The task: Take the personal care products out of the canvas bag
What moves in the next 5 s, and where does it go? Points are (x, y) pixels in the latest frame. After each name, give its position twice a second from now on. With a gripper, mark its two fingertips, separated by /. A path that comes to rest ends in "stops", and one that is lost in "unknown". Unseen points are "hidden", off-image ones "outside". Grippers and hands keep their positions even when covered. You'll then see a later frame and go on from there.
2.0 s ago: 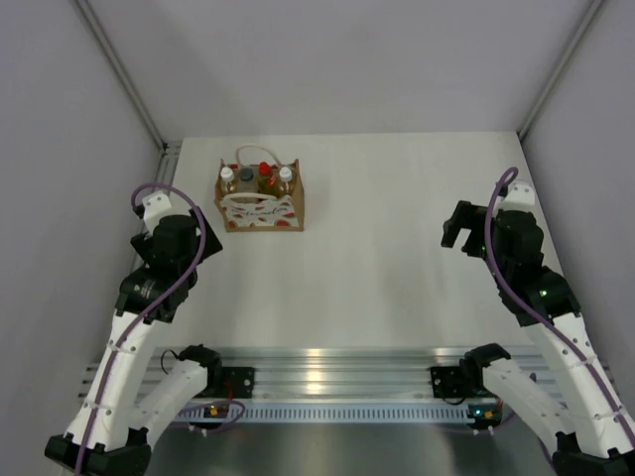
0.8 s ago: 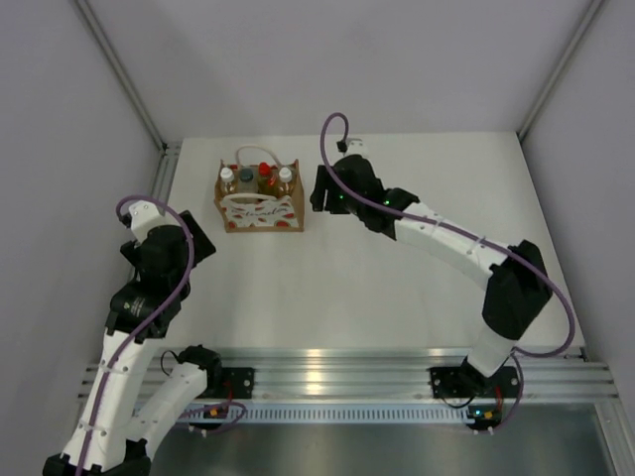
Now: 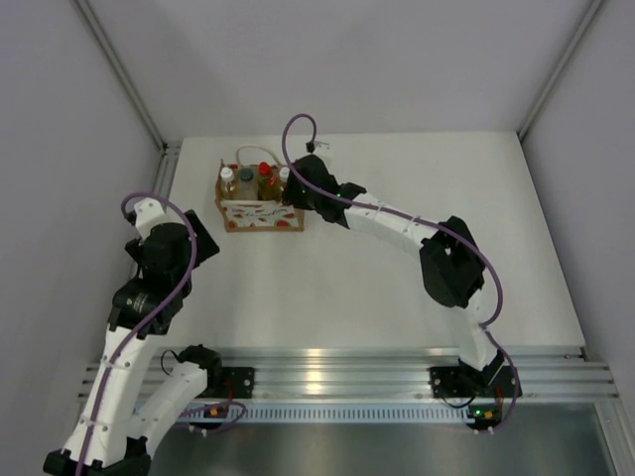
left gripper: (218, 251)/(161, 272) (213, 206)/(161, 228) (244, 180)/(199, 200) (262, 179)/(222, 195) (241, 168)/(209, 181) (234, 168)/(208, 177) (234, 169)/(209, 175) (236, 173)/(211, 178) stops

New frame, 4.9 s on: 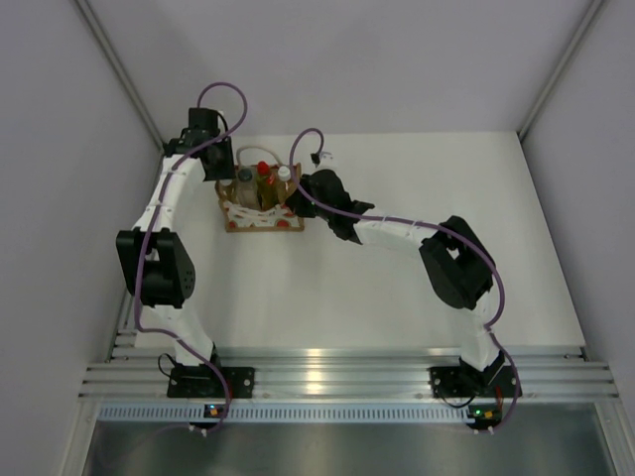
amber bottle with white cap: (231, 194) (227, 188) (225, 185) (223, 182) (217, 172) (204, 179) (201, 210) (206, 254) (207, 263) stops
left gripper: (234, 178)/(214, 181) (232, 169)/(212, 172) (231, 163)/(210, 166) (229, 159)/(209, 162) (221, 150)/(200, 154) (209, 155)/(187, 160) (207, 186)/(185, 193) (211, 230)/(190, 237) (212, 240)/(191, 249) (215, 230)/(183, 245) (228, 188)/(185, 206)

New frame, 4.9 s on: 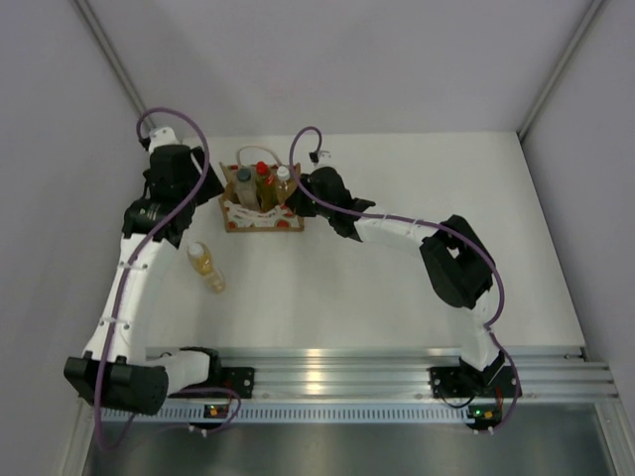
clear bottle with dark cap: (248, 192) (248, 192) (248, 192) (247, 193) (246, 195) (245, 190) (237, 178) (219, 165) (207, 175) (195, 195) (193, 214)
left gripper: (223, 191)/(179, 211) (245, 177)/(213, 185) (253, 175)/(227, 179) (254, 181)/(231, 184) (255, 185)/(232, 188) (254, 177)/(230, 179) (248, 164)/(222, 166) (229, 154)/(202, 158) (218, 161)/(192, 168) (208, 177)/(184, 187) (203, 198)/(181, 209)

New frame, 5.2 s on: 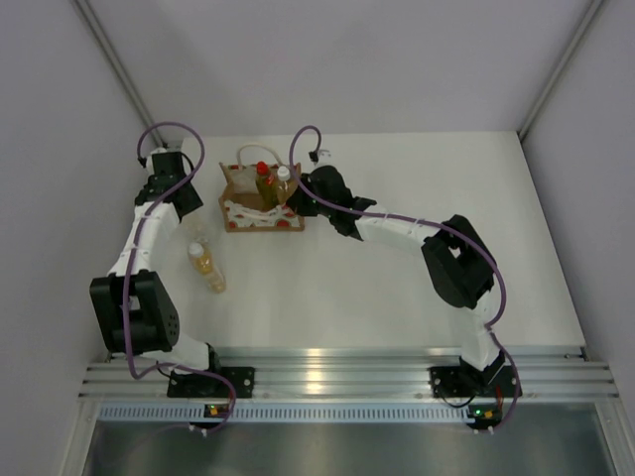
left gripper: (202, 204)/(182, 215) (204, 205)/(182, 216) (215, 198)/(188, 210) (237, 178)/(201, 193) (263, 161)/(221, 176) (273, 168)/(242, 176) (274, 176)/(247, 183) (275, 182)/(252, 188) (275, 186)/(254, 190) (275, 187)/(253, 191) (273, 179)/(250, 183)

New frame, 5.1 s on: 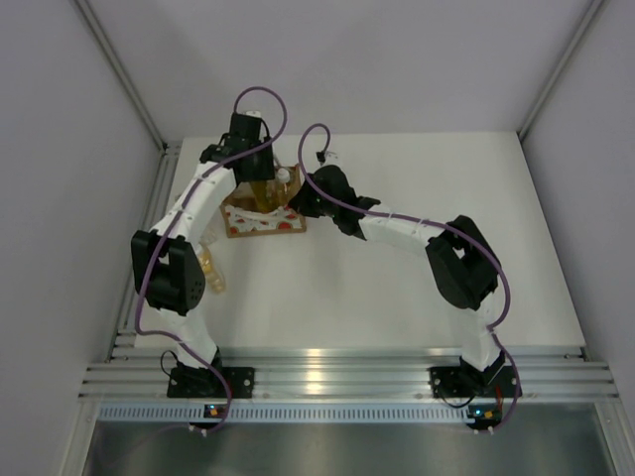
yellow bottle with red cap: (262, 189) (257, 180) (252, 163) (255, 170) (257, 215) (247, 231) (237, 247) stops
left gripper: (273, 178)/(250, 181) (268, 164)/(243, 166) (260, 148)/(235, 152) (256, 144)/(241, 161) (259, 190)/(241, 207) (252, 212)/(233, 225) (244, 234)/(225, 242) (243, 234)/(224, 242) (244, 228)/(220, 239) (247, 217)/(211, 233) (252, 197)/(208, 216)

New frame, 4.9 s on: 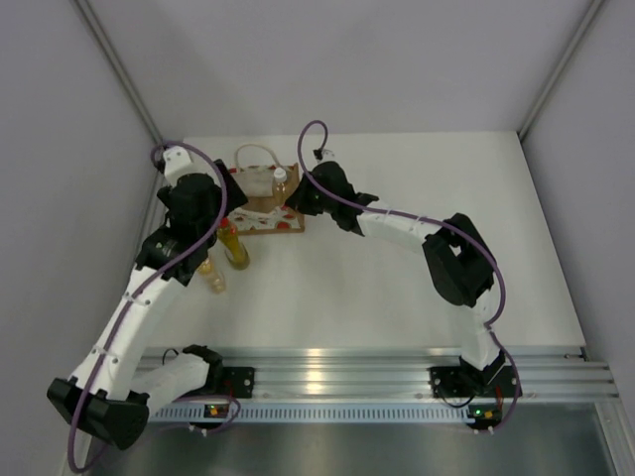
left gripper: (246, 201)/(201, 222) (288, 171)/(249, 182) (295, 185)/(265, 190) (298, 192)/(270, 194) (295, 187)/(268, 190) (293, 186)/(269, 189) (295, 190)/(272, 192) (293, 190)/(271, 191) (292, 189)/(270, 189) (290, 179)/(267, 178) (287, 169)/(263, 167)

